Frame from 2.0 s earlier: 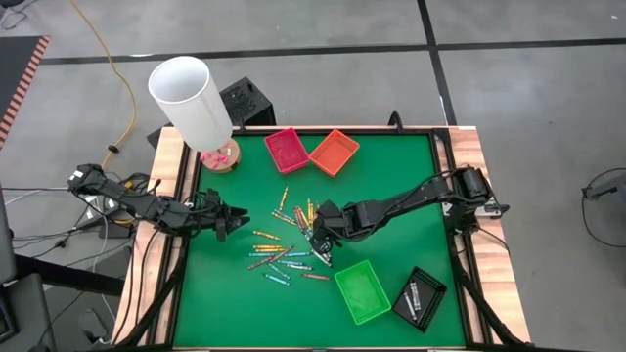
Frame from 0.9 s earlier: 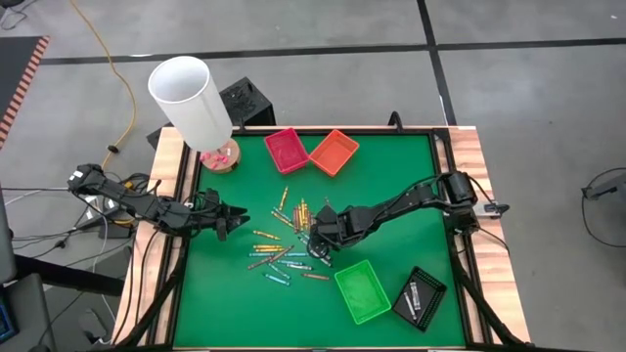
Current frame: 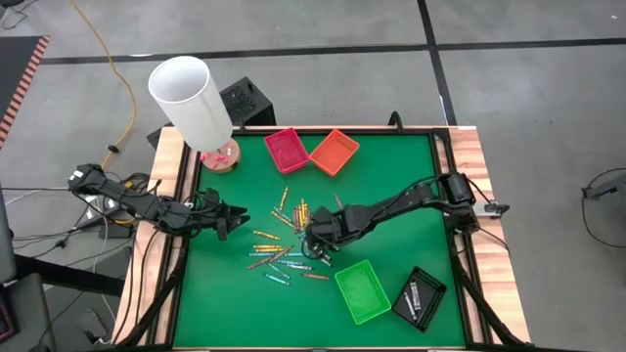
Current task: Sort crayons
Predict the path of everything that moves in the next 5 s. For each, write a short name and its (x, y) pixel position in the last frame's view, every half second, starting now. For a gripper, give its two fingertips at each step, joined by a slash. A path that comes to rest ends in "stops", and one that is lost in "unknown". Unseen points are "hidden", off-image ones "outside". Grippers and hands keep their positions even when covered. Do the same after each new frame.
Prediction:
robot's right gripper: (326, 231)/(326, 231) (320, 233)/(320, 233) (325, 275)/(325, 275) (355, 292)/(355, 292) (360, 286)/(360, 286) (359, 286)/(359, 286) (356, 291)/(360, 289) (349, 300)/(352, 296) (335, 265)/(338, 260) (331, 231)/(331, 226) (338, 213)/(338, 208)

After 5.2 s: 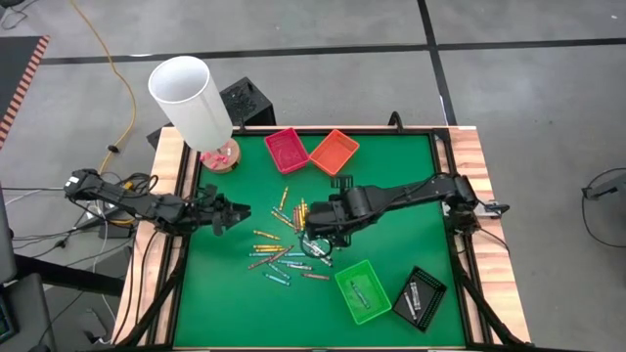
robot's left gripper: (250, 207)/(250, 212) (249, 205)/(249, 210) (249, 205)/(249, 210) (248, 199)/(248, 204) (247, 193)/(249, 199) (249, 196)/(249, 201) (247, 191)/(248, 197) stops
robot's right gripper: (334, 209)/(334, 204) (318, 211)/(318, 205) (359, 188)/(360, 182) (349, 197)/(351, 192) (327, 202)/(328, 197) (328, 185)/(329, 179) (357, 187)/(358, 182) (368, 184)/(370, 180) (356, 189)/(358, 187) (348, 195)/(349, 194) (340, 202)/(347, 195)

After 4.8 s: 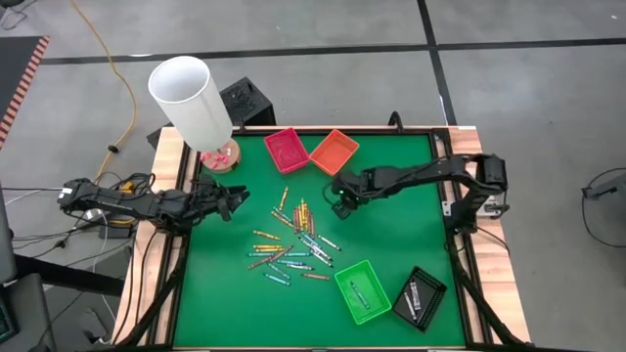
robot's right gripper: (344, 200)/(350, 195) (342, 208)/(349, 202) (348, 205)/(349, 204) (337, 204)/(337, 204) (331, 202)/(331, 202) (324, 179)/(324, 179) (329, 146)/(329, 146) (333, 148)/(333, 148) stops

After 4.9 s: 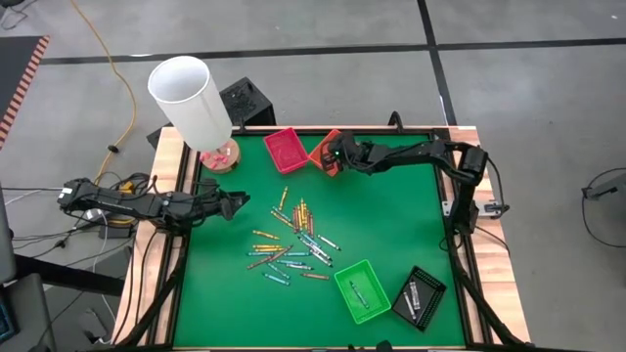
robot's right gripper: (338, 148)/(338, 148) (332, 146)/(335, 145) (306, 156)/(309, 153) (312, 214)/(314, 210) (331, 232)/(333, 228) (329, 235)/(330, 231) (342, 236)/(342, 231) (332, 245)/(333, 241) (329, 245)/(330, 241) (326, 246)/(328, 242) (329, 239)/(329, 239)

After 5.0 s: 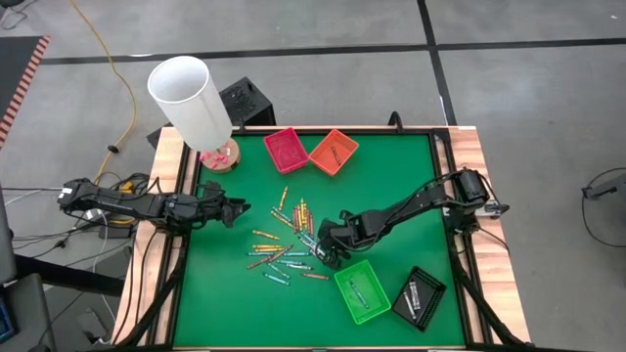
black crayon with white wrapper: hidden hidden hidden (292, 140) (289, 144) (283, 143) (287, 146) (287, 146) (375, 182) (403, 237) (414, 261)
robot's left gripper: (246, 200)/(250, 205) (249, 201)/(252, 205) (250, 199)/(251, 204) (250, 198)/(251, 204) (249, 197)/(251, 202) (249, 197)/(251, 202) (249, 197)/(251, 203) (249, 198)/(251, 203) (247, 192)/(250, 195) (245, 187)/(247, 189) (242, 183)/(245, 185)
robot's right gripper: (329, 239)/(329, 239) (310, 210)/(310, 210) (290, 153)/(290, 153) (291, 140)/(291, 140) (284, 142)/(284, 142) (281, 143)/(281, 143) (285, 146)/(286, 146) (288, 144)/(288, 144) (376, 185)/(376, 185) (411, 247)/(411, 247) (426, 285)/(426, 285)

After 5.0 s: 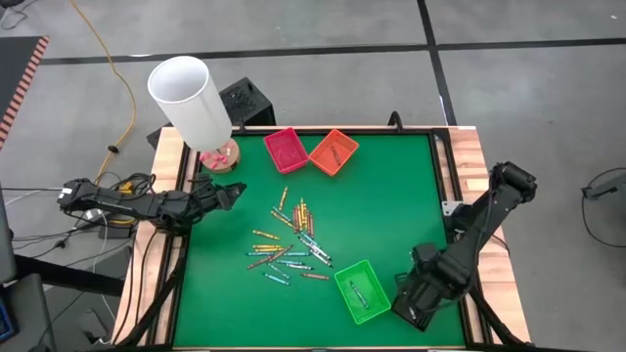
black crayon with white wrapper: (414, 261) (408, 272) hidden hidden hidden hidden (427, 302) stops
robot's right gripper: (426, 285)/(426, 285) (423, 296)/(423, 296) (425, 297)/(425, 297) (422, 297)/(427, 297) (387, 262)/(391, 260) (326, 191)/(329, 188) (304, 174)/(307, 172) (280, 182)/(283, 181) (281, 190)/(283, 188) (280, 203)/(279, 200) (288, 191)/(289, 187)

